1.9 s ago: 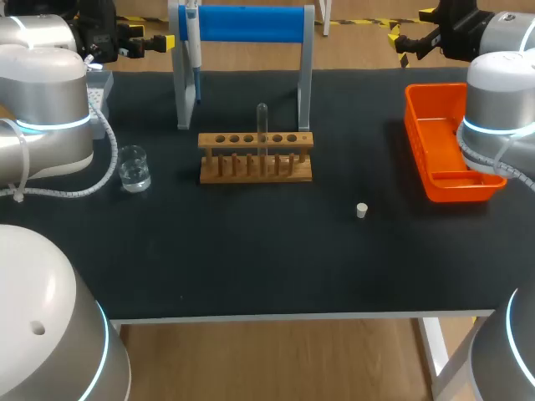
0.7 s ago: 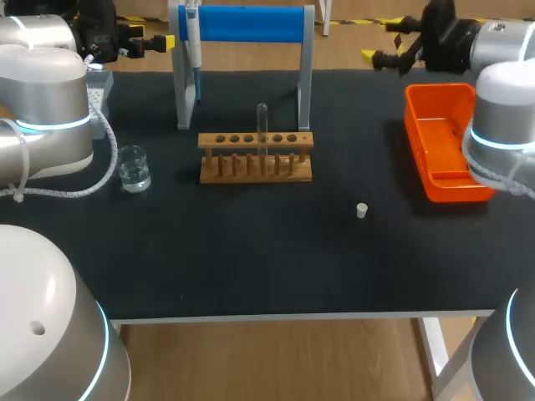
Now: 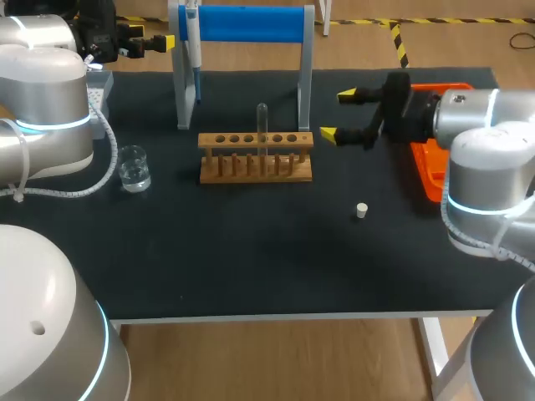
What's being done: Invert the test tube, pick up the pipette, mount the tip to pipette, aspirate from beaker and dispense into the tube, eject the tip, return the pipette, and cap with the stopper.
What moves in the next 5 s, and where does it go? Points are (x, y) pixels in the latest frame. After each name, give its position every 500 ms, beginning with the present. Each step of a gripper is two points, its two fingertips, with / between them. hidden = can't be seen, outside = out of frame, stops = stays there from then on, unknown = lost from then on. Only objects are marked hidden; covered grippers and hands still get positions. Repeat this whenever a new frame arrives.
robot's left gripper: (144, 29)/(171, 38) (151, 30)/(177, 40) (160, 96)/(181, 116) (140, 129)/(159, 153) (136, 130)/(154, 154) stops
robot's right gripper: (319, 129)/(334, 99) (320, 129)/(335, 99) (320, 129)/(335, 99) (320, 129)/(335, 99) (319, 129)/(333, 99) (309, 128)/(313, 94) (281, 131)/(280, 100) (266, 135)/(263, 106) (257, 132)/(255, 108) (252, 128)/(251, 116) (250, 128)/(249, 119)

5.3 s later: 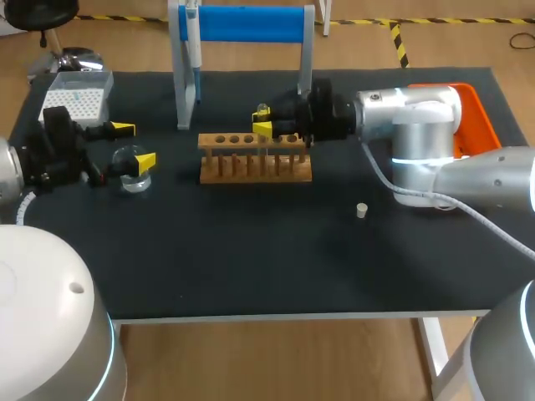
clear glass test tube: (262, 136) (263, 131) (263, 126) (263, 121) (263, 117) (264, 114) (265, 110) (266, 108) (267, 114) (271, 136) (273, 145)
robot's right gripper: (250, 127)/(250, 121) (250, 121)/(250, 115) (251, 115)/(251, 109) (251, 108)/(250, 102) (250, 103)/(250, 97) (252, 99)/(252, 92) (251, 93)/(250, 86) (252, 90)/(251, 83) (254, 89)/(253, 84) (258, 104)/(258, 104) (260, 112)/(261, 116)

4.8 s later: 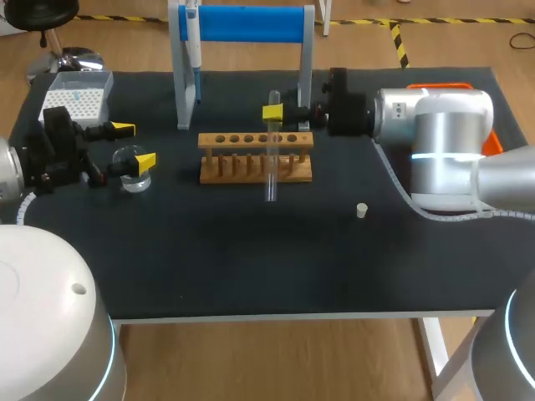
robot's left gripper: (136, 130)/(154, 154) (136, 130)/(154, 154) (136, 130)/(154, 154) (136, 130)/(154, 154) (150, 122)/(166, 152) (170, 138)/(179, 184) (164, 132)/(173, 183) (173, 140)/(183, 187) (209, 167)/(219, 201) (236, 176)/(243, 204) (252, 183)/(255, 211)
robot's right gripper: (260, 112)/(260, 115) (260, 110)/(260, 116) (260, 117)/(261, 124) stops

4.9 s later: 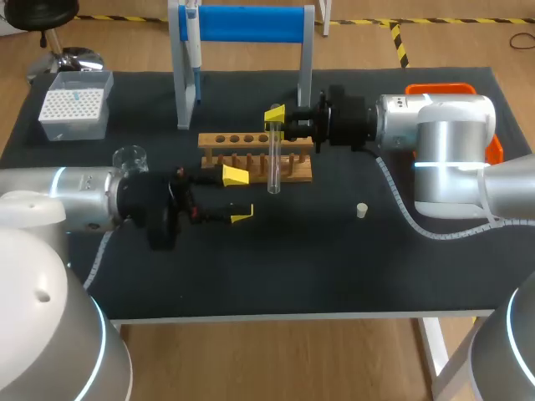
robot's left gripper: (249, 183)/(253, 211) (267, 179)/(268, 208) (281, 174)/(280, 203) (289, 159)/(285, 188) (288, 159)/(284, 184) (287, 165)/(285, 178) stops
robot's right gripper: (262, 118)/(262, 126) (262, 118)/(262, 126) (262, 118)/(262, 126) (262, 118)/(262, 126) (262, 118)/(262, 126) (262, 118)/(262, 126) (262, 113)/(262, 131) (262, 105)/(262, 138) (290, 105)/(298, 122) (314, 114)/(324, 119) (313, 136)/(328, 128)

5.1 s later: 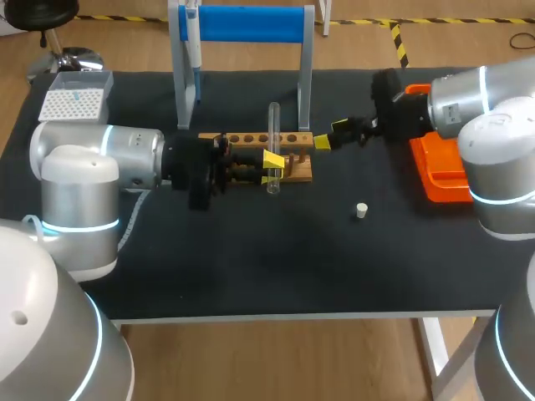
clear glass test tube: (273, 148) (273, 148) (273, 148) (273, 148) (273, 148) (273, 148) (273, 142) (272, 133) (272, 125) (270, 116) (268, 104)
robot's left gripper: (284, 168)/(283, 175) (284, 168)/(283, 175) (284, 168)/(283, 175) (284, 168)/(283, 175) (284, 168)/(283, 175) (284, 168)/(283, 175) (284, 168)/(283, 175) (283, 149)/(282, 158) (284, 125)/(281, 135) (284, 114)/(281, 124) (277, 81)/(277, 90)
robot's right gripper: (313, 142)/(328, 130) (305, 148)/(321, 128) (297, 152)/(314, 130) (291, 154)/(307, 133) (292, 158)/(308, 138) stops

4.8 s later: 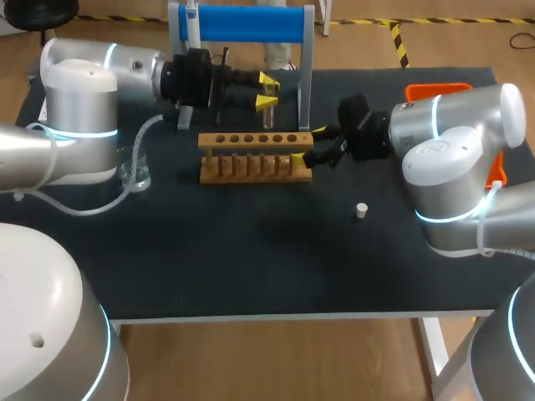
clear glass test tube: (269, 104) (266, 104) (267, 104) (268, 104) (267, 104) (264, 106) (265, 108) (265, 112) (266, 116) (265, 118) (265, 120)
robot's left gripper: (280, 88)/(278, 98) (275, 77)/(276, 84) (276, 81)/(278, 88) (277, 79)/(279, 87) (275, 80)/(277, 87) (273, 83)/(274, 91) (274, 87)/(276, 94) (275, 90)/(276, 97) (275, 95)/(277, 102) (274, 97)/(276, 104) (273, 99)/(275, 106)

